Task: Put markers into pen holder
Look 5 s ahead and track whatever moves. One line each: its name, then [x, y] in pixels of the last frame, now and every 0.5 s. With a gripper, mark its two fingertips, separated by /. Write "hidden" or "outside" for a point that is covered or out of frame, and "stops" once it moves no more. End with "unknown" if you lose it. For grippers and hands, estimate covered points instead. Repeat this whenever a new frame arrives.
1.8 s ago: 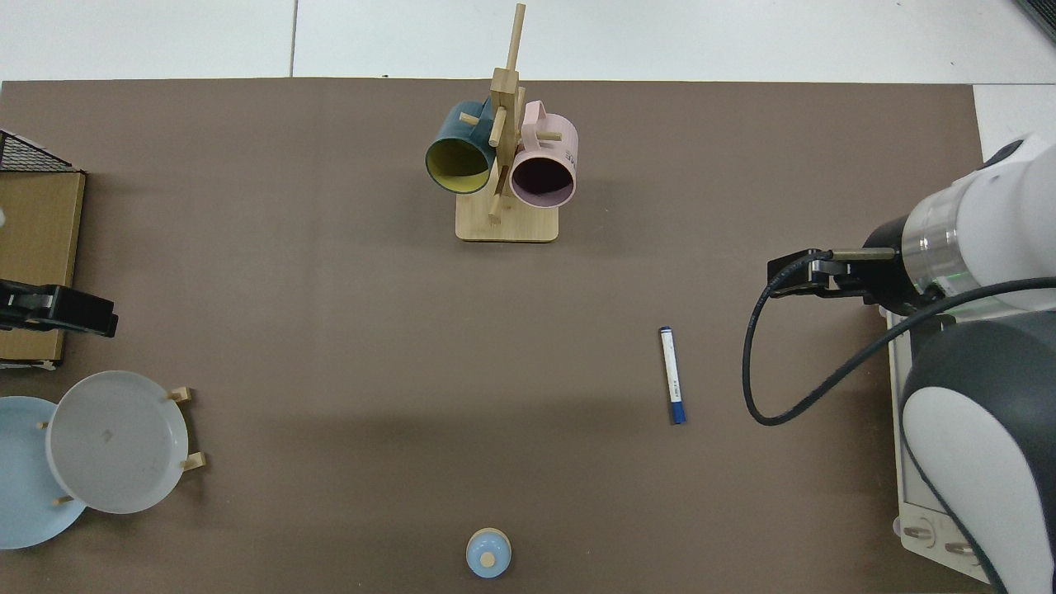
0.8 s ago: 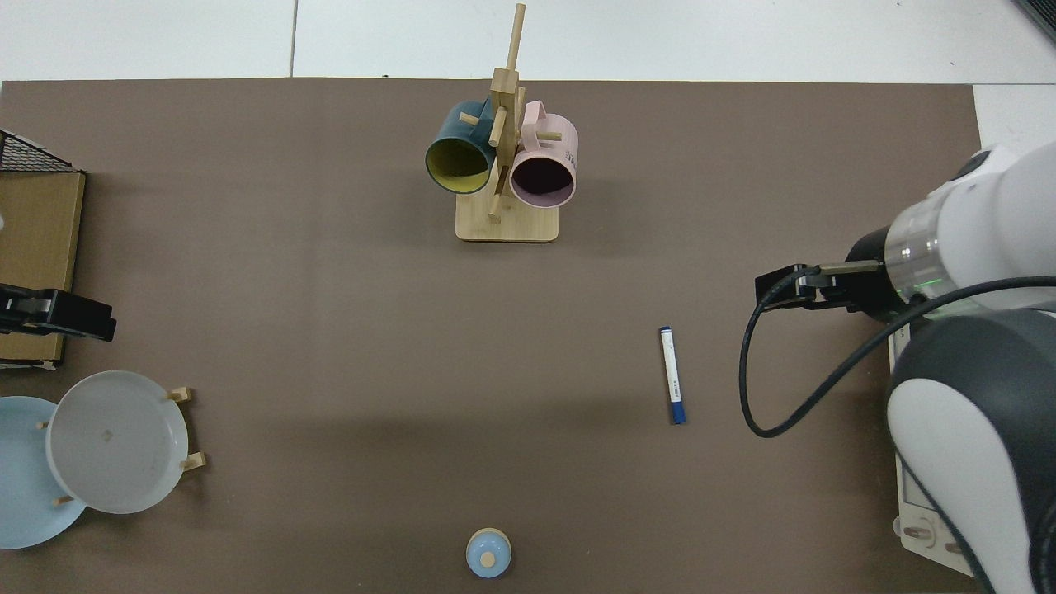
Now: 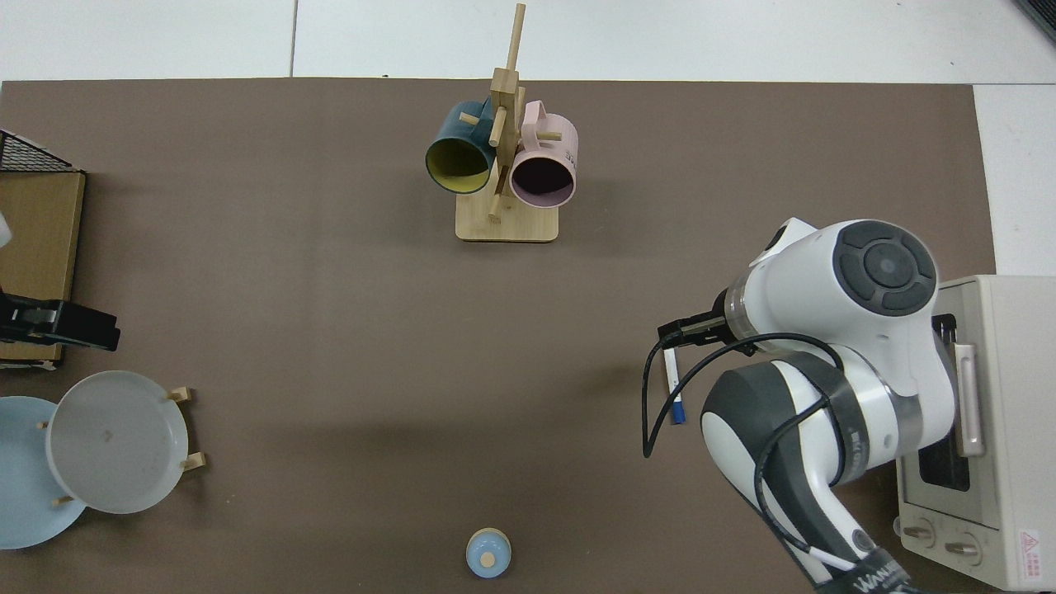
white marker with blue cap: [672, 375] [672, 375] [672, 375] [672, 375] [670, 373] [678, 366] [683, 347] [654, 341] [586, 368] [524, 367] [483, 380]
robot's left gripper: [107, 341]/[13, 334] [107, 344]/[13, 337] [107, 349]/[14, 342] [109, 351]/[16, 344] [108, 351]/[15, 345] [108, 352]/[15, 345] [140, 348]/[48, 337] [222, 361]/[135, 328] [291, 388]/[233, 328] [374, 437]/[329, 363] [413, 479]/[369, 398]
robot's right gripper: [736, 329]/[671, 342] [721, 340]/[660, 347] [696, 357]/[640, 361] [701, 352]/[649, 355] [682, 353]/[656, 354] [678, 351]/[667, 350] [686, 327]/[675, 324] [662, 317]/[650, 312] [593, 350]/[582, 342] [539, 360]/[530, 349] [499, 378]/[490, 365]

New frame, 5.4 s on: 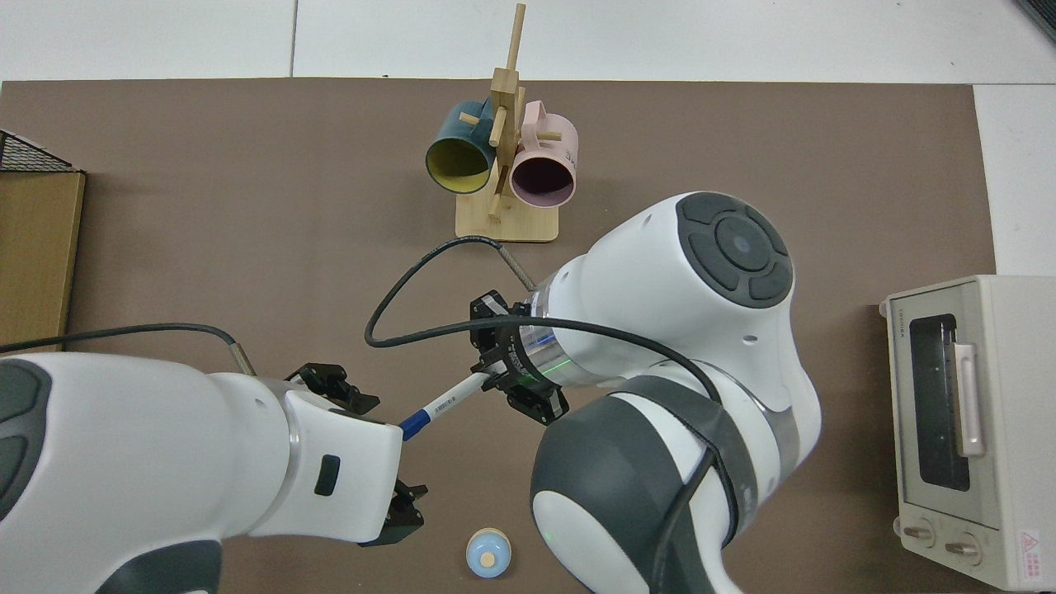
white marker with blue cap: [455, 396] [447, 405] [441, 413] [435, 415] [432, 417] [430, 419] [430, 419] [424, 417] [364, 400] [263, 382] [118, 371]
robot's left gripper: [417, 491]/[373, 409] [416, 489]/[376, 413] [414, 483]/[378, 416] [407, 467]/[388, 431] [408, 469]/[387, 431] [405, 462]/[392, 439] [400, 454]/[396, 446] [397, 452]/[393, 445] [337, 435]/[333, 428] [236, 413]/[231, 406] [77, 404]/[72, 397]
robot's right gripper: [484, 386]/[476, 374] [469, 398]/[461, 385] [469, 404]/[461, 391] [463, 407]/[454, 394] [462, 407]/[453, 394] [458, 410]/[449, 396] [460, 415]/[446, 394] [511, 415]/[458, 342] [690, 330]/[621, 280] [827, 270]/[741, 263] [896, 258]/[810, 251]

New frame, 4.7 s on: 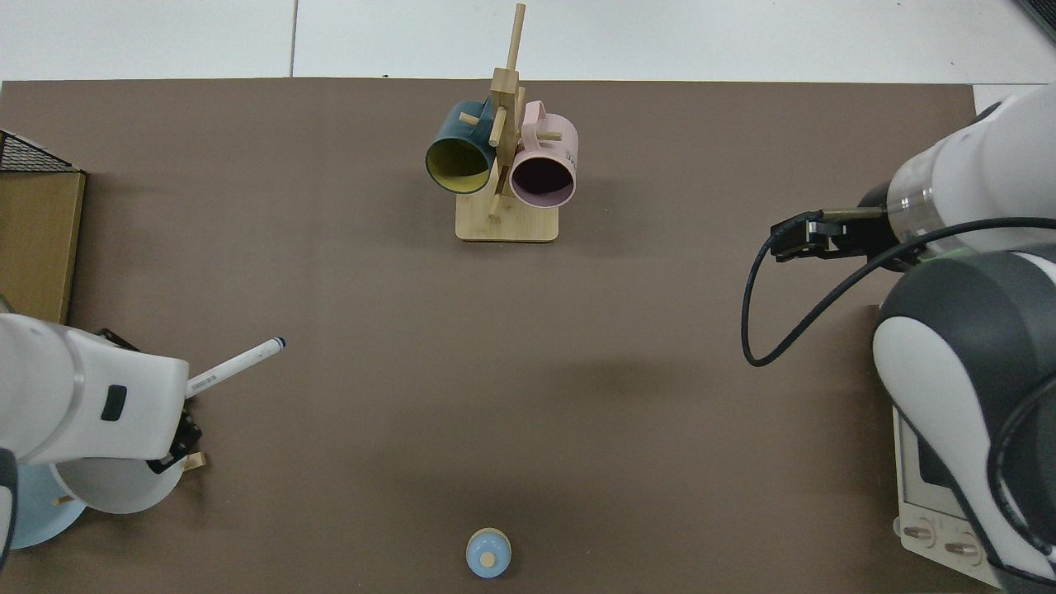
white marker with blue cap: [216, 375] [48, 368] hidden hidden hidden hidden hidden hidden hidden hidden hidden
robot's left gripper: [183, 408]/[178, 401] outside outside outside outside outside outside outside outside outside outside
robot's right gripper: [864, 261]/[778, 257] [904, 258]/[818, 250] [905, 264]/[820, 255] [917, 270]/[832, 259] [922, 271]/[837, 260] [923, 273]/[838, 262] [926, 274]/[841, 262] [931, 274]/[846, 261] [930, 274]/[845, 262] [933, 289]/[847, 279] [978, 305]/[884, 296]

